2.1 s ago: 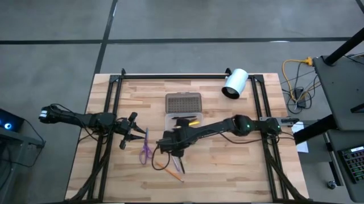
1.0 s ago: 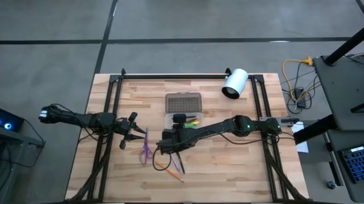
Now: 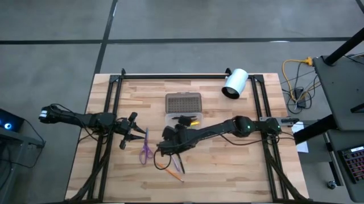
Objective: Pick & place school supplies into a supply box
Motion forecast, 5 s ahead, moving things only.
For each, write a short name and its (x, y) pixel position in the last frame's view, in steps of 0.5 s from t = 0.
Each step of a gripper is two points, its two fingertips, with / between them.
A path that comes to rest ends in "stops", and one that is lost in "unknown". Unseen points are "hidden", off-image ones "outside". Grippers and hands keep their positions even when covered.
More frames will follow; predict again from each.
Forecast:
black pen: (181, 163) (181, 163) (181, 163) (181, 163) (181, 163) (181, 163) (181, 163) (182, 161) (184, 160) (186, 158) (186, 153)
robot's right gripper: (176, 129)/(177, 127) (177, 149)/(180, 148) (164, 155)/(166, 154) (176, 158)/(178, 157) (179, 159)/(181, 157) (179, 158)/(181, 156) (178, 160)/(181, 159) (181, 161)/(183, 160) (184, 159)/(186, 158) (185, 157)/(186, 155) (186, 154)/(187, 154)

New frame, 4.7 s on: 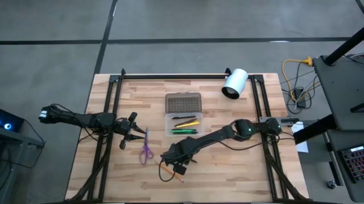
black pen: (187, 157) (186, 150) (185, 142) (184, 135) (184, 128) (184, 126) stops
robot's right gripper: (186, 156)/(186, 155) (187, 149)/(187, 149) (187, 141)/(187, 141) (185, 135)/(185, 135) (186, 127)/(186, 127) (188, 124)/(188, 124) (187, 125)/(187, 123) (184, 125)/(185, 123) (183, 124)/(184, 122) (180, 133)/(180, 130) (200, 125)/(200, 123)

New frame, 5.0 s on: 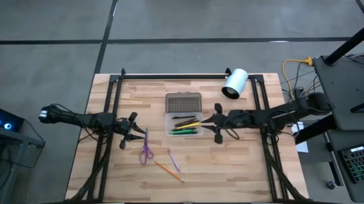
robot's right gripper: (200, 125)/(200, 123) (207, 123)/(207, 120) (219, 119)/(219, 117) (231, 115)/(231, 113) (236, 115)/(236, 113) (234, 119)/(233, 116) (230, 124)/(230, 121) stops

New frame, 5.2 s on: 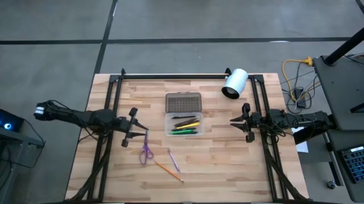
robot's left gripper: (149, 131)/(148, 135) (153, 133)/(151, 137) (159, 140)/(159, 142) (169, 146)/(168, 151) (162, 146)/(162, 151) (163, 155)/(162, 160) (170, 166)/(168, 171) (172, 172)/(170, 177) (168, 170)/(166, 174) (167, 169)/(165, 173) (165, 171)/(165, 171)

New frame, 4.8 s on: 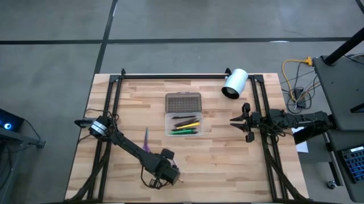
orange pencil: (169, 172) (169, 171) (169, 171) (170, 171) (171, 169) (173, 163) (175, 156) (179, 145) (182, 130) (183, 120) (183, 118)
robot's left gripper: (166, 170)/(165, 172) (166, 171)/(165, 171) (166, 171)/(166, 171) (166, 171)/(166, 171) (167, 172)/(167, 172) (168, 167)/(168, 168) (171, 156)/(171, 156) (175, 143)/(175, 143) (179, 126)/(179, 126) (177, 118)/(177, 118) (180, 117)/(180, 117)

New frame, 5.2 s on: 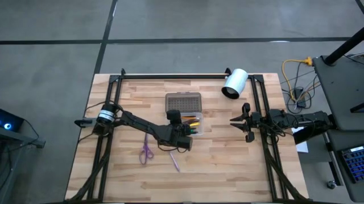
robot's left gripper: (180, 117)/(180, 117) (180, 117)/(180, 118) (180, 118)/(181, 119) (183, 123)/(184, 124) (184, 139)/(184, 141) (179, 160)/(177, 161) (174, 159)/(173, 160) (175, 156)/(172, 159) (174, 156)/(171, 159) (174, 154)/(171, 157) (173, 155)/(173, 156)

